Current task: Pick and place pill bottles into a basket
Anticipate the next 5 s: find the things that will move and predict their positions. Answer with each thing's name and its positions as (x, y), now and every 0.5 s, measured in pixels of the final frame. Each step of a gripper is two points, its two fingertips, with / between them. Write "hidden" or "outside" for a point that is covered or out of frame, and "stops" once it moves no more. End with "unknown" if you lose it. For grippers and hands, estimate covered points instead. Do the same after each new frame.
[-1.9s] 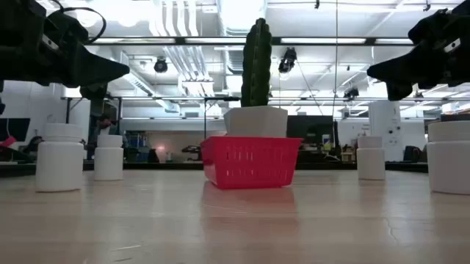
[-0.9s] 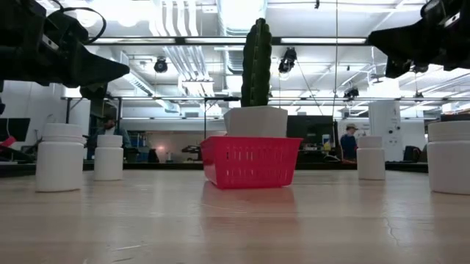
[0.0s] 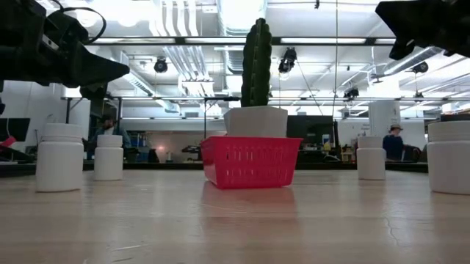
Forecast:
robot's right gripper: (376, 7)/(375, 9) outside outside outside (352, 28)/(351, 29) (356, 60)/(353, 61) (360, 84)/(348, 83) (371, 88)/(351, 90) (377, 102)/(356, 105) (377, 124)/(355, 124) (368, 127)/(349, 126)

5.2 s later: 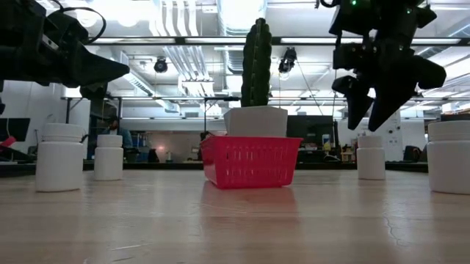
white pill bottle: (371, 158) (371, 158) (371, 158) (370, 158) (358, 149) (338, 135) (315, 121) (280, 110) (257, 119) (250, 125) (254, 131)
robot's right gripper: (369, 131)/(351, 130) (376, 142)/(357, 140) (375, 146)/(356, 144) (372, 146)/(358, 144) (366, 141)/(355, 140) (352, 120)/(342, 120) (308, 102)/(299, 104) (280, 96)/(270, 98) (260, 110)/(251, 111) (251, 110)/(243, 110) (259, 119)/(250, 118)

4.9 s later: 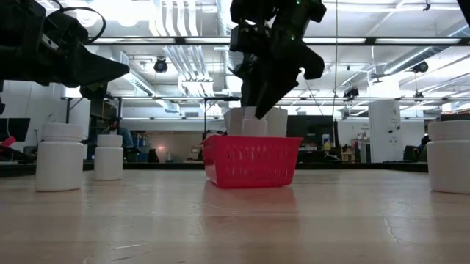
white pill bottle: (254, 131) (255, 134) (255, 138) (259, 145) (259, 148) (258, 157) stops
robot's right gripper: (257, 116)/(248, 116) (258, 120)/(249, 119) (257, 122)/(248, 121) (262, 132)/(252, 130) (262, 132)/(251, 130) (262, 133)/(251, 130) (265, 135)/(255, 131) (266, 135)/(256, 131) (272, 135)/(261, 131) (254, 125)/(244, 122) (249, 134)/(239, 129)

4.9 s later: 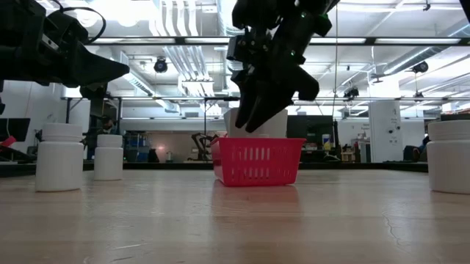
robot's right gripper: (248, 131)/(238, 126) (251, 137)/(241, 130) (261, 142)/(251, 135) (261, 141)/(251, 135) (263, 120)/(253, 116) (312, 99)/(293, 102) (385, 92)/(352, 98) (419, 80)/(382, 88) (452, 96)/(412, 103) (456, 109)/(415, 115) (454, 123)/(414, 126)

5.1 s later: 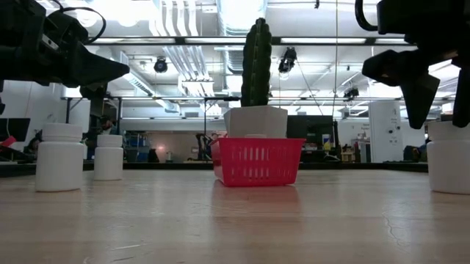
white pill bottle: (454, 158) (453, 158) (453, 157) (454, 157) (419, 137) (360, 110) (307, 100) (253, 91) (237, 120) (234, 139) (231, 149)
robot's right gripper: (455, 125)/(415, 127) (466, 142)/(425, 142) (467, 145)/(425, 145) (467, 145)/(434, 145) (425, 127)/(398, 129) (358, 91)/(341, 94) (294, 83)/(283, 84) (255, 81)/(247, 81) (237, 109)/(231, 108) (234, 129)/(227, 127) (229, 139)/(223, 136)

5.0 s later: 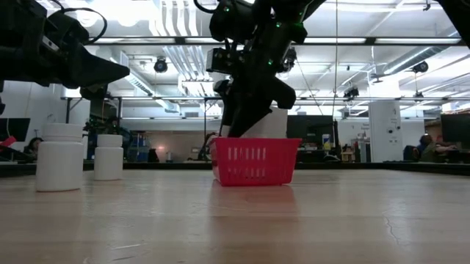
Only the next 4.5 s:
white pill bottle: (231, 149) (233, 150) (235, 152) (236, 156) stops
robot's right gripper: (229, 139)/(223, 136) (232, 141)/(225, 136) (235, 142)/(229, 138) (235, 142)/(227, 136) (236, 143)/(228, 133) (233, 138)/(224, 129) (232, 104)/(221, 98) (301, 105)/(275, 101) (373, 81)/(328, 82) (450, 34)/(385, 48)

